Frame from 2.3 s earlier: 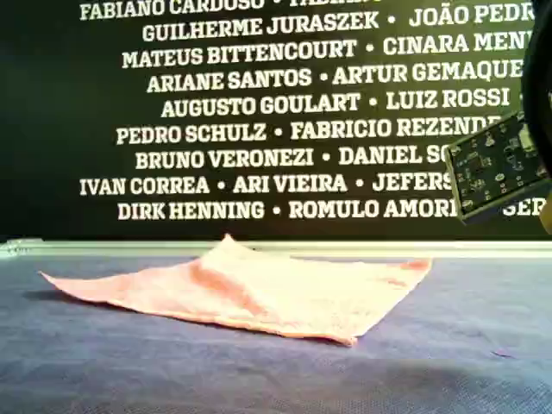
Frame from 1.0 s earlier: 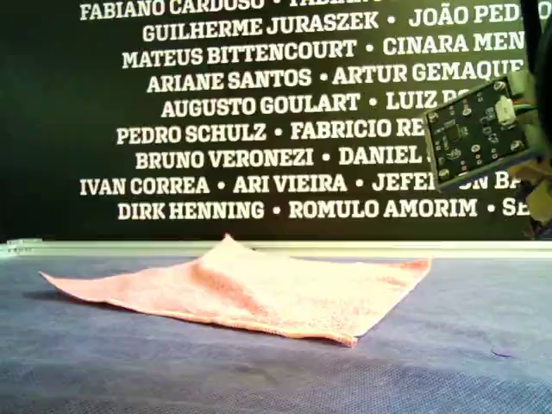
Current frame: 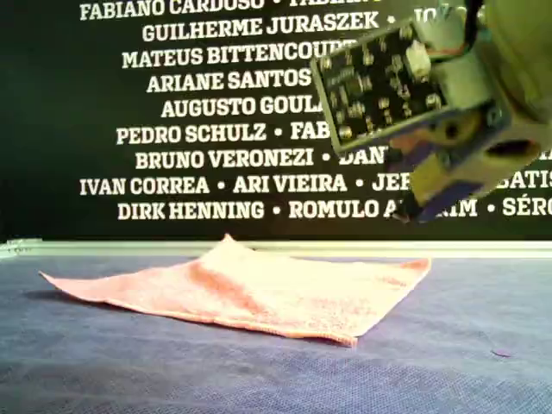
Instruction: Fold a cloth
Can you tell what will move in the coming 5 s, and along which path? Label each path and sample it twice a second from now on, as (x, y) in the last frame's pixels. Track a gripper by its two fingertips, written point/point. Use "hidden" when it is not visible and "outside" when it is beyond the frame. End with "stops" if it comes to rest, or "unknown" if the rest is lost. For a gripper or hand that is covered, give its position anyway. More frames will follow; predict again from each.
pink cloth: (263, 292) (263, 292) (263, 292) (264, 290) (264, 288) (265, 286) (265, 286) (265, 286) (264, 284) (238, 284) (201, 291)
left gripper: outside (0, 291)/(25, 261) (34, 303)/(64, 273) (48, 300)/(75, 271) (62, 297)/(85, 268) (72, 295)/(94, 267) (72, 295)/(94, 267) (72, 295)/(91, 271) (68, 284)/(79, 274) (34, 287)/(45, 277) (0, 300)/(4, 290)
right gripper: (395, 217)/(386, 168) (358, 304)/(346, 273) (341, 323)/(329, 288) (332, 328)/(321, 294) (323, 332)/(312, 299) (316, 336)/(304, 304) (319, 334)/(310, 309) (322, 331)/(317, 316) (323, 330)/(320, 321) (339, 309)/(334, 302) (361, 301)/(354, 295)

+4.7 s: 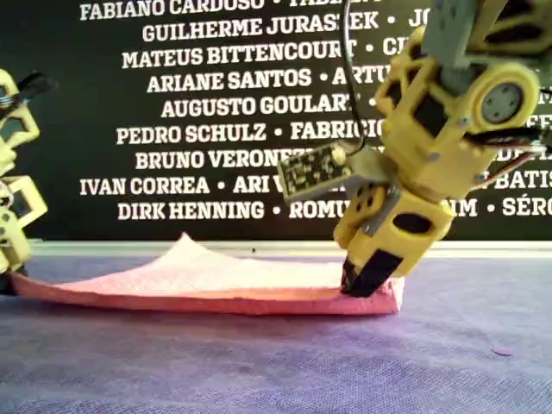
pink cloth: (221, 285) (200, 292) (202, 297) (213, 301) (210, 296) (210, 294) (228, 294) (243, 276) (252, 257) (261, 260) (261, 262)
left gripper: (13, 294)/(25, 282) (0, 298)/(5, 288) (0, 295)/(6, 286) (0, 295)/(6, 286) (0, 295)/(6, 286) (0, 295)/(6, 286) (4, 287)/(11, 278) (42, 255)/(52, 245) (129, 232)/(134, 225) (150, 233)/(155, 228) (138, 245)/(143, 240)
right gripper: (349, 294)/(343, 288) (365, 301)/(358, 295) (375, 315)/(366, 299) (386, 349)/(371, 311) (367, 348)/(355, 315) (360, 343)/(353, 310) (391, 324)/(384, 318) (375, 252)/(369, 248) (363, 225)/(358, 221) (379, 232)/(374, 227) (382, 240)/(378, 235)

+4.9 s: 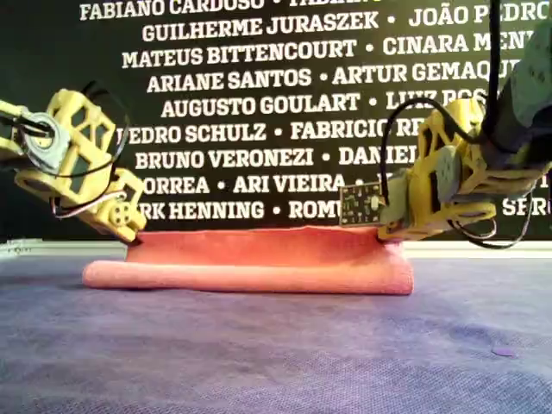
pink cloth: (260, 262) (264, 262) (233, 270) (230, 265) (232, 266) (239, 273) (239, 273) (251, 275) (255, 276) stops
left gripper: (138, 244)/(143, 239) (137, 249)/(142, 244) (126, 250)/(137, 223) (132, 231)/(142, 204) (137, 237)/(145, 211) (139, 251)/(145, 228) (136, 223)/(145, 199) (104, 118)/(125, 90) outside outside outside
right gripper: (382, 241)/(378, 236) (381, 233)/(377, 229) (381, 237)/(376, 217) (382, 245)/(378, 222) (382, 260)/(378, 234) (383, 276)/(378, 250) (386, 279)/(379, 254) (393, 199)/(384, 171) outside outside outside

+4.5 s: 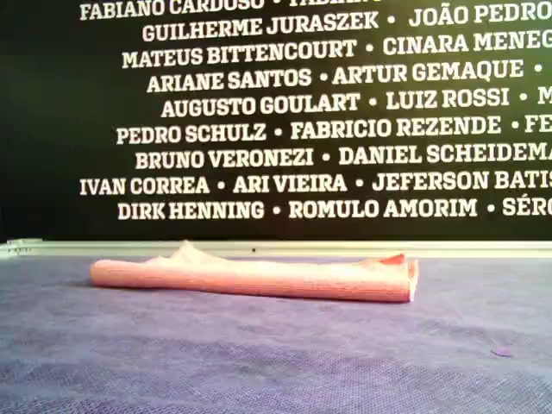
left gripper: outside outside outside outside outside (0, 240)/(3, 204) (48, 268)/(66, 235) (86, 279)/(107, 248) (106, 279)/(124, 248) (111, 280)/(126, 251) (115, 281)/(129, 253)
right gripper: outside outside outside (550, 285)/(531, 248) (499, 216)/(486, 173) (417, 249)/(413, 233) (398, 283)/(394, 256) (389, 300)/(385, 266) stops

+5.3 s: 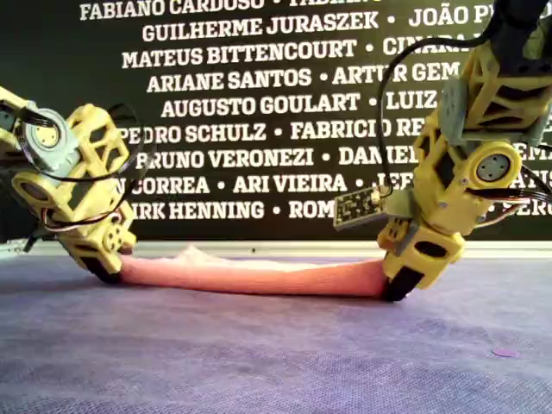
pink cloth: (255, 275) (257, 276) (255, 276) (243, 276) (229, 279) (217, 287) (216, 287) (207, 289) (194, 297) (189, 307) (184, 309)
left gripper: (118, 282)/(130, 254) (118, 281)/(127, 264) (110, 279)/(117, 270) (69, 277)/(76, 268) (32, 281)/(40, 272) (8, 295)/(15, 284) (0, 302)/(0, 292) (0, 264)/(2, 248) (0, 206)/(4, 183) outside outside
right gripper: (386, 299)/(381, 267) (386, 300)/(382, 280) (387, 299)/(384, 290) (390, 292)/(387, 284) (397, 289)/(393, 283) (406, 293)/(401, 286) (407, 285)/(402, 279) (413, 287)/(406, 273) (419, 267)/(409, 244) (421, 195)/(411, 168) (426, 109)/(416, 73)

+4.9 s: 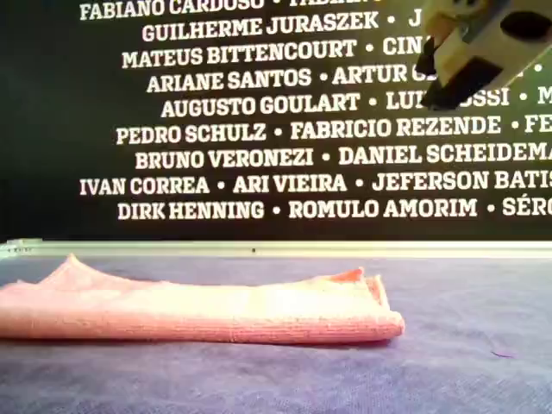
pink cloth: (184, 309) (184, 309) (184, 309) (184, 309) (184, 309) (184, 309) (184, 308) (184, 306) (210, 309) (214, 310) (176, 300)
right gripper: (426, 107)/(416, 72) (428, 117)/(418, 81) (430, 127)/(420, 90) (449, 240)/(426, 200) (440, 299)/(420, 250) (393, 342)/(372, 293) (357, 348)/(341, 305) (345, 342)/(338, 307) (408, 332)/(403, 315) (423, 325)/(418, 315) (315, 232)/(307, 223)

